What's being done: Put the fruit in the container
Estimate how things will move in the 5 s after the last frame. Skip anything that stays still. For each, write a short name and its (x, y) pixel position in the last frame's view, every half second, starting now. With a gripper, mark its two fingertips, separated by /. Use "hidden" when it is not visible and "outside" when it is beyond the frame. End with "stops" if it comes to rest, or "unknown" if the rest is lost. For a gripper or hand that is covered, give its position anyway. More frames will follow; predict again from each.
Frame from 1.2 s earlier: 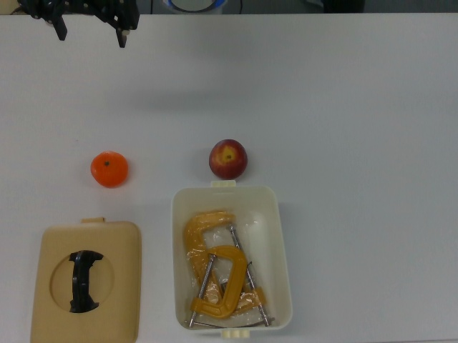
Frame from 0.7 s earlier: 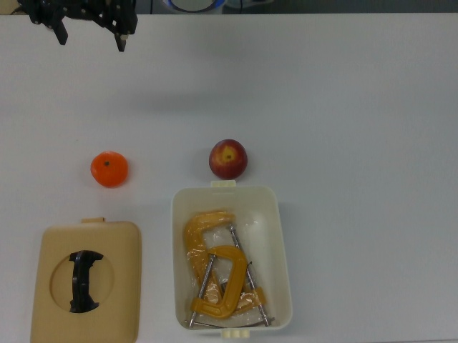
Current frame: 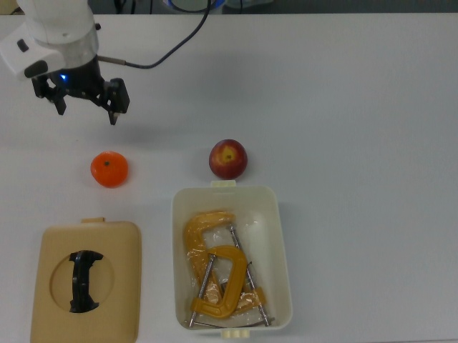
orange tangerine: (110, 169) (110, 169) (113, 172) (107, 166) (116, 154) (188, 171) (205, 224) (206, 232) stops
gripper: (65, 113)/(113, 122) (95, 150)/(137, 162) (100, 162)/(139, 177) (99, 166)/(131, 179) (86, 138)/(121, 155) (180, 162)/(218, 178) (206, 179)/(248, 202) (201, 142)/(248, 159) (204, 133)/(248, 139) (210, 153)/(250, 157) (212, 164)/(248, 171)

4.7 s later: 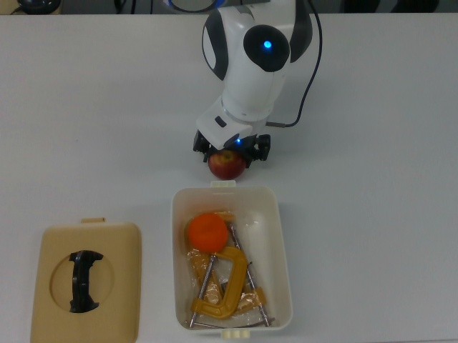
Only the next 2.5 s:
red apple: (227, 160) (231, 158) (228, 142) (218, 195) (254, 297) (251, 303)
gripper: (208, 160)/(247, 166) (212, 158)/(252, 166) (209, 140)/(254, 150) (199, 187)/(242, 207) (194, 174)/(240, 195) (152, 98)/(204, 104)

